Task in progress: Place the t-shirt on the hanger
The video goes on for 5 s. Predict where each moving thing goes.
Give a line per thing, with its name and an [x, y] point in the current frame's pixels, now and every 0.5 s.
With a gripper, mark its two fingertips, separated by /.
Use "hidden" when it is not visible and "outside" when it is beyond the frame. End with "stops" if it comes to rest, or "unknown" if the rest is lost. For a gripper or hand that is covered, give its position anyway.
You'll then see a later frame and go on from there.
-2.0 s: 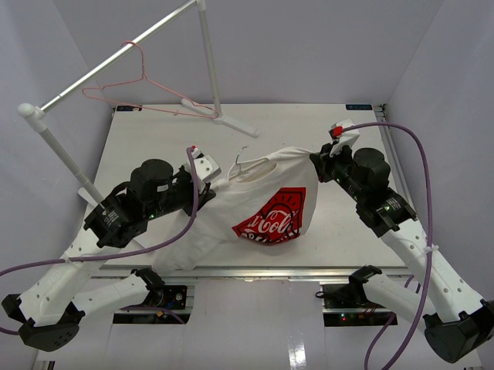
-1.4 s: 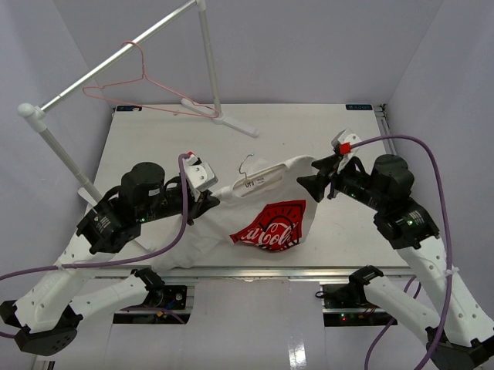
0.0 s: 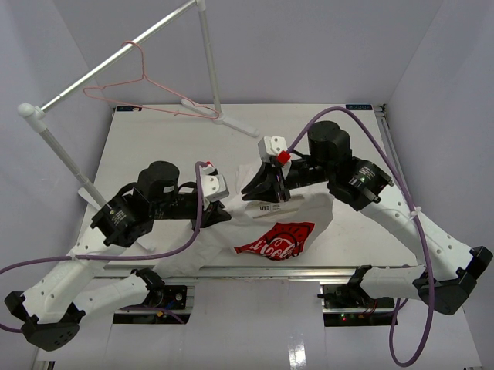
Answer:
white Coca-Cola t-shirt: [255, 220] [257, 219] [260, 212] [264, 205] [266, 201] [266, 199] [270, 206] [269, 208] [261, 210] stops
cream hanger with metal hook: [269, 202] [271, 197] [278, 187] [287, 177] [289, 174] [289, 176] [291, 182] [289, 183] [284, 190] [285, 190] [280, 193]
robot's left gripper: [231, 215]/[231, 216] [230, 204]/[232, 210] [203, 186]/[213, 202] [185, 187]/[198, 201] [183, 185]/[183, 185] [176, 180]/[176, 180] [185, 172]/[200, 185] [197, 178]/[197, 178] [186, 169]/[186, 169] [186, 172]/[187, 173] [188, 164]/[205, 185]
robot's right gripper: [241, 198]/[240, 192] [245, 184]/[245, 183] [252, 171]/[253, 171] [258, 160]/[258, 159] [261, 155]/[262, 154] [264, 153]/[264, 153] [269, 160]/[269, 160] [266, 166]/[266, 166] [263, 172]/[263, 171] stops

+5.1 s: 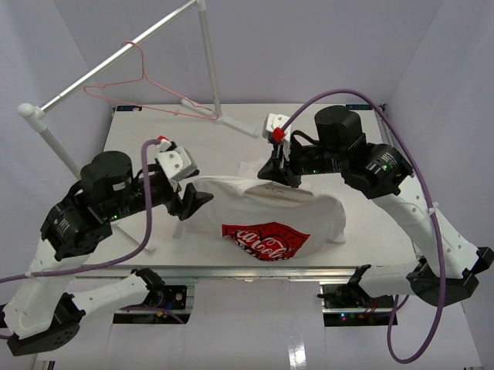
white Coca-Cola t-shirt: [262, 214] [270, 217] [274, 218] [272, 218] [272, 217] [262, 213] [246, 204] [226, 197] [183, 186] [157, 172] [143, 151]
cream hanger with metal hook: [279, 193] [281, 197] [282, 198] [281, 198] [279, 198] [261, 192] [227, 180] [188, 174] [150, 154] [133, 115] [117, 84]
robot's left gripper: [202, 172]/[215, 195] [226, 183]/[233, 206] [221, 174]/[230, 200] [230, 180]/[238, 204] [242, 204]/[242, 205] [236, 215]/[236, 215] [217, 208]/[217, 208] [183, 203]/[183, 203] [152, 166]/[152, 166] [154, 144]/[154, 144] [139, 123]/[139, 123]
robot's right gripper: [257, 175]/[258, 174] [256, 180]/[256, 180] [256, 183]/[256, 182] [254, 185]/[254, 185] [253, 186]/[253, 185] [245, 180]/[253, 150] [278, 136]/[307, 116] [296, 130]/[328, 113] [295, 130]/[328, 113] [294, 130]/[326, 113] [299, 133]/[332, 116]

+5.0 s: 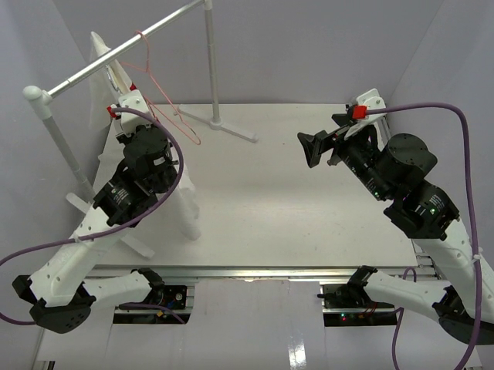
white Coca-Cola t-shirt: [143, 150] [145, 160] [143, 146] [133, 143] [147, 155] [147, 161] stops
cream hanger with metal hook: [117, 83] [118, 89] [110, 91] [97, 86] [112, 96] [120, 100] [122, 102] stops
pink wire hanger: [156, 93] [160, 117] [158, 106] [154, 105] [158, 111] stops
white clothes rack: [139, 109] [151, 129] [149, 128] stops
robot's left gripper: [140, 125]/[140, 125] [138, 134]/[138, 134] [141, 137]/[142, 137] [134, 131]/[134, 131] [135, 135]/[151, 124] [128, 130]/[158, 115] [130, 126]/[163, 125] [134, 178]/[141, 178] [138, 202]/[138, 202] [124, 209]/[124, 209] [119, 203]/[119, 203]
robot's right gripper: [299, 132]/[332, 115] [311, 137]/[344, 120] [309, 142]/[342, 124] [304, 141]/[337, 124] [297, 142]/[328, 124] [292, 145]/[322, 127] [279, 161]/[306, 143] [278, 169]/[304, 151] stops

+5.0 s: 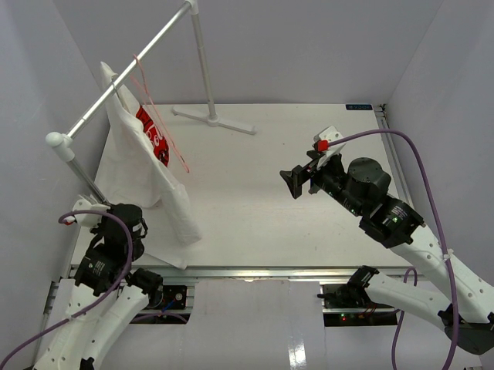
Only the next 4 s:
robot's left gripper: [119, 204]/[119, 204] [115, 195]/[115, 195] [109, 197]/[109, 197] [105, 191]/[105, 191] [133, 190]/[134, 189] [162, 199]/[180, 196] [149, 169]/[171, 181] [208, 151]/[228, 155] [200, 156]/[220, 161]
robot's right gripper: [281, 171]/[306, 152] [283, 171]/[308, 152] [283, 171]/[308, 152] [283, 174]/[308, 155] [280, 175]/[304, 156] [278, 175]/[303, 156] [281, 172]/[306, 157] [285, 176]/[311, 169] [285, 177]/[311, 169]

